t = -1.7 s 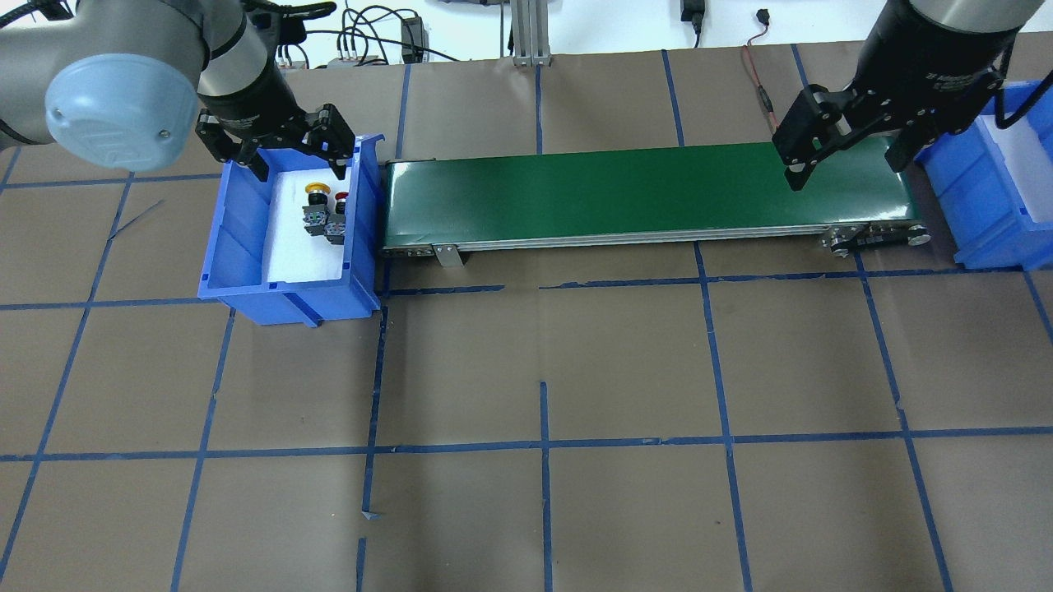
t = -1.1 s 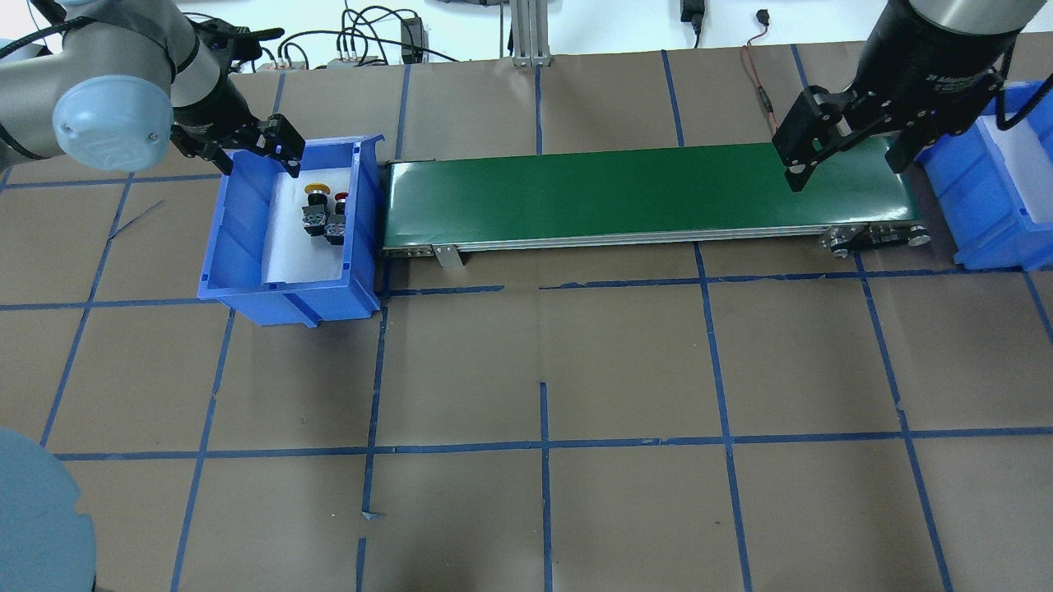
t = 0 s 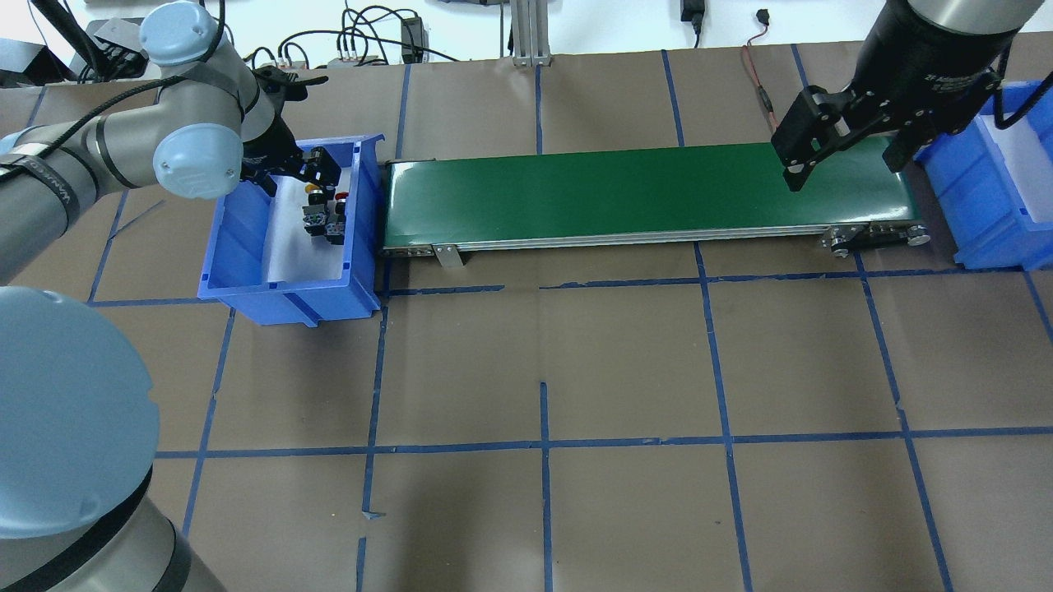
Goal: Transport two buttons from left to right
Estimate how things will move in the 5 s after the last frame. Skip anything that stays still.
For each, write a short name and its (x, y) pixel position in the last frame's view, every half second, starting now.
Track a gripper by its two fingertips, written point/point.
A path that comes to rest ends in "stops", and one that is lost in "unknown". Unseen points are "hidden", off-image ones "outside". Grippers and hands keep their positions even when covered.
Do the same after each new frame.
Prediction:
yellow-capped push button: (316, 209) (316, 209) (315, 209) (313, 208) (306, 194) (298, 170) (321, 146) (410, 151) (459, 174) (473, 179) (481, 179)
robot's left gripper: (277, 192)/(330, 195) (283, 198)/(335, 201) (286, 199)/(334, 201) (295, 201)/(329, 203) (302, 184)/(320, 185) (291, 155)/(311, 157) (315, 135)/(337, 135) (410, 141)/(430, 140) (451, 166)/(471, 166) (412, 150)/(467, 148) (309, 112)/(369, 112)

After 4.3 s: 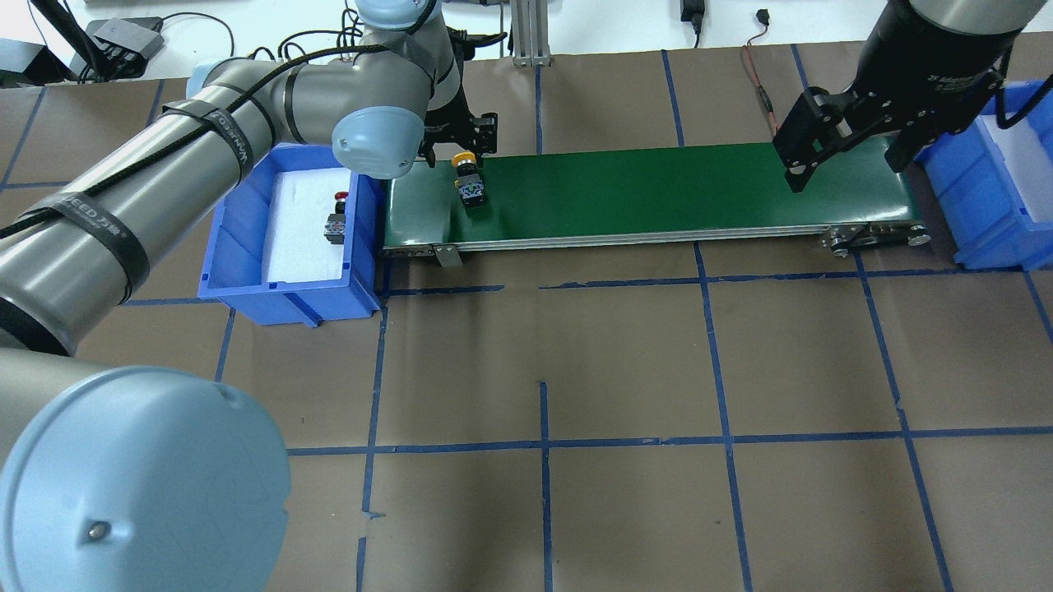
yellow-capped push button: (469, 179) (478, 179) (485, 179) (493, 179) (502, 178) (510, 178) (518, 178) (527, 177) (536, 176) (544, 176) (553, 176)
robot's left gripper: (438, 163)/(476, 163) (353, 123)/(414, 121) (280, 117)/(338, 118) (283, 144)/(333, 149) (276, 168)/(319, 175) (292, 188)/(329, 193) (302, 198)/(336, 202) (304, 204)/(338, 209) (312, 208)/(345, 212) (315, 201)/(347, 205) (313, 199)/(346, 203)

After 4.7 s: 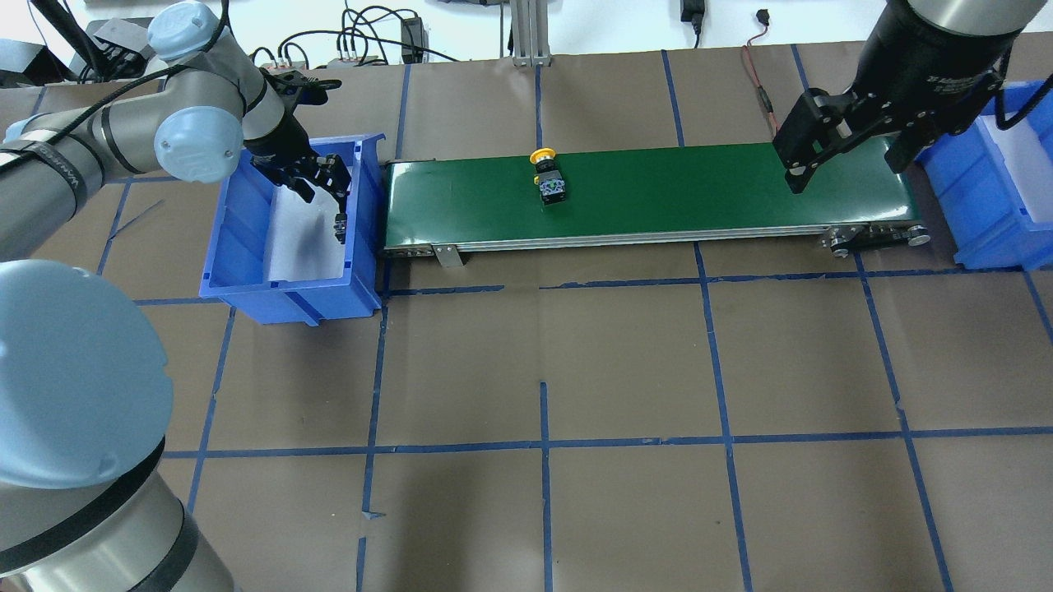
yellow-capped push button: (548, 176) (557, 175) (565, 174) (574, 174) (583, 174) (592, 174) (601, 173) (611, 173) (619, 171) (628, 171) (637, 171)
robot's left gripper: (313, 199)/(346, 203) (314, 198)/(346, 202) (315, 196)/(347, 200) (319, 198)/(344, 201) (323, 198)/(339, 200) (323, 196)/(334, 197) (324, 194)/(331, 195) (320, 193)/(337, 196) (319, 185)/(333, 192) (323, 178)/(336, 192) (331, 175)/(341, 192)
robot's right gripper: (794, 185)/(887, 168) (794, 184)/(887, 168) (794, 185)/(887, 168) (794, 185)/(886, 168) (794, 185)/(886, 168) (794, 183)/(886, 166) (794, 184)/(887, 167) (792, 182)/(884, 166) (763, 164)/(843, 149) (690, 160)/(757, 144) (649, 165)/(707, 149)

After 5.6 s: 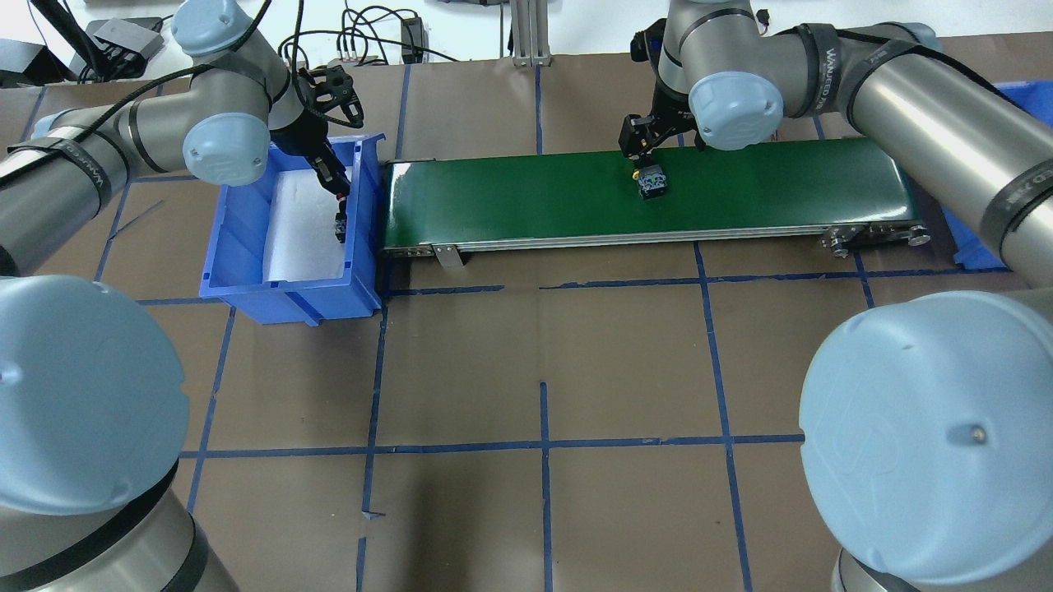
yellow-capped push button: (648, 171) (656, 171) (665, 169) (686, 159) (777, 137) (893, 127) (1015, 150) hidden hidden hidden (1045, 192)
red-capped push button: (344, 215) (344, 215) (344, 215) (344, 214) (344, 208) (341, 200) (331, 179) (326, 153) (366, 136) (418, 147) (443, 166)
robot's left gripper: (341, 174)/(350, 192) (342, 176)/(351, 195) (344, 188)/(352, 207) (345, 191)/(352, 206) (344, 193)/(346, 197) (336, 184)/(338, 188) (322, 163)/(324, 166) (311, 135)/(314, 138) (337, 117)/(341, 120) (397, 136)/(402, 138) (411, 151)/(420, 156)
robot's right gripper: (641, 164)/(696, 150) (640, 174)/(694, 160) (646, 180)/(691, 168) (669, 173)/(693, 167) (753, 145)/(779, 138) (876, 135)/(904, 131) (998, 156)/(1029, 154) outside outside outside (1037, 197)/outside

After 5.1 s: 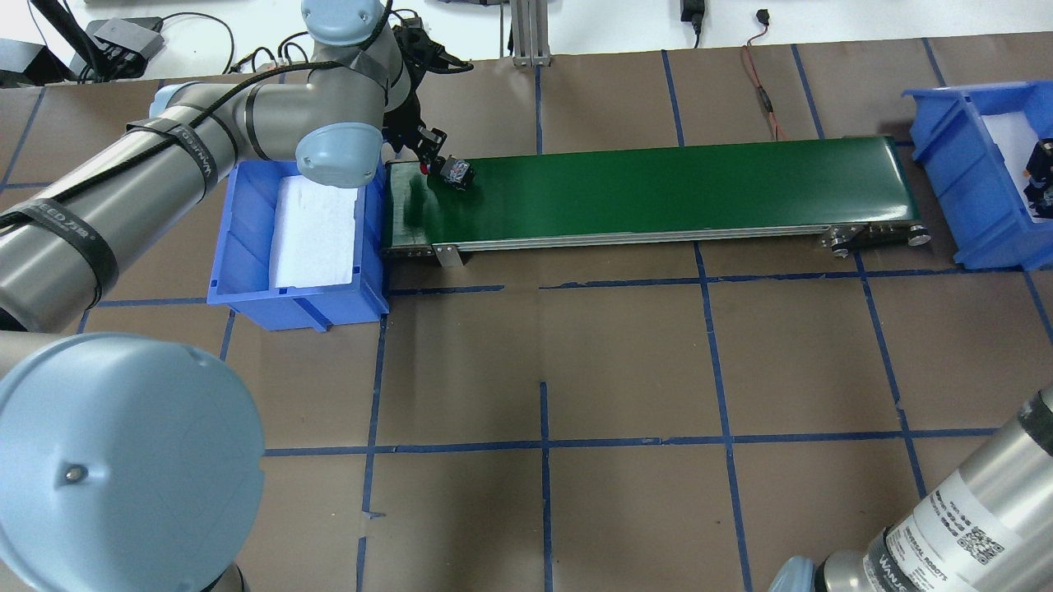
red-capped push button: (449, 171) (457, 172) (467, 169) (476, 169) (485, 169) (495, 168) (503, 168) (512, 168) (522, 167) (531, 167) (541, 166)
robot's left gripper: (403, 149)/(424, 158) (370, 133)/(422, 155) (316, 129)/(370, 147) (291, 149)/(344, 163) (272, 161)/(326, 172) (262, 173)/(318, 176) (259, 195)/(315, 194) (256, 201)/(314, 198) (256, 206)/(314, 202) (247, 208)/(304, 207) (247, 208)/(304, 208)
robot's right gripper: (1033, 200)/outside (1029, 204)/outside (1027, 205)/(1051, 203) (1027, 206)/(1051, 204) (1025, 206)/(1051, 204) (1025, 205)/outside (1035, 177)/outside (1025, 115)/outside (937, 74)/(972, 62) (842, 85)/(877, 72) (746, 111)/(778, 95)

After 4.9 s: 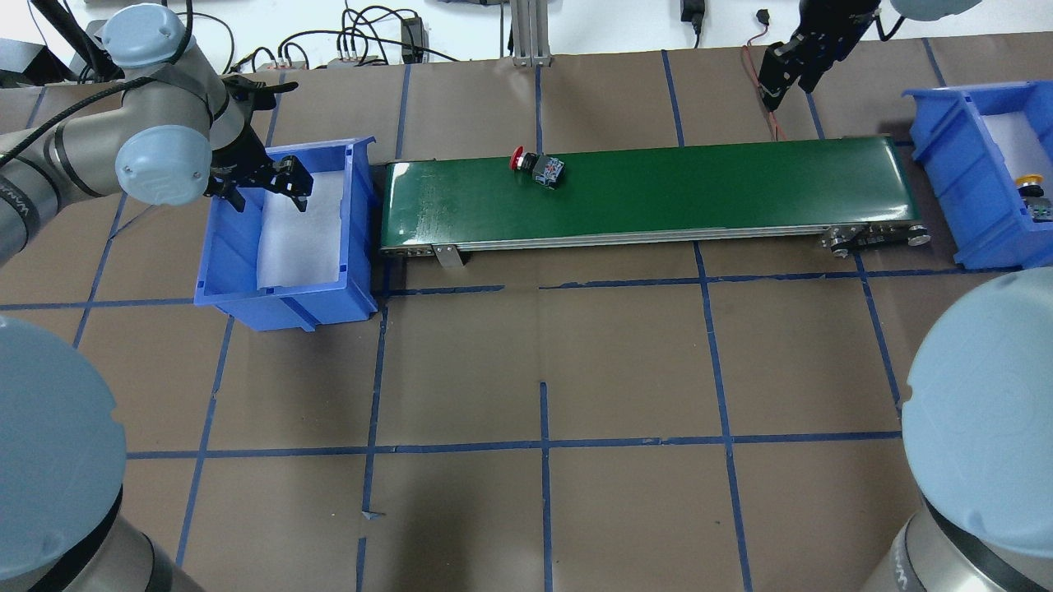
red-capped push button: (538, 166) (548, 166) (556, 166) (565, 165) (573, 164) (581, 164) (589, 163) (598, 168) (607, 168) (616, 168) (624, 169)
robot's left gripper: (246, 208)/(303, 207) (249, 207)/(305, 208) (249, 199)/(303, 206) (249, 194)/(302, 201) (255, 197)/(310, 199) (253, 207)/(309, 205) (251, 223)/(309, 216) (249, 237)/(308, 228) (238, 246)/(297, 237) (232, 244)/(290, 234) (235, 210)/(294, 202)
robot's right gripper: (771, 106)/(804, 91) (691, 125)/(721, 107) (620, 156)/(646, 136) (592, 174)/(617, 152) (584, 186)/(608, 164) (583, 188)/(606, 167) (587, 182)/(611, 161) (592, 174)/(617, 152) (604, 173)/(628, 152) (611, 179)/(633, 157) (621, 180)/(640, 159)

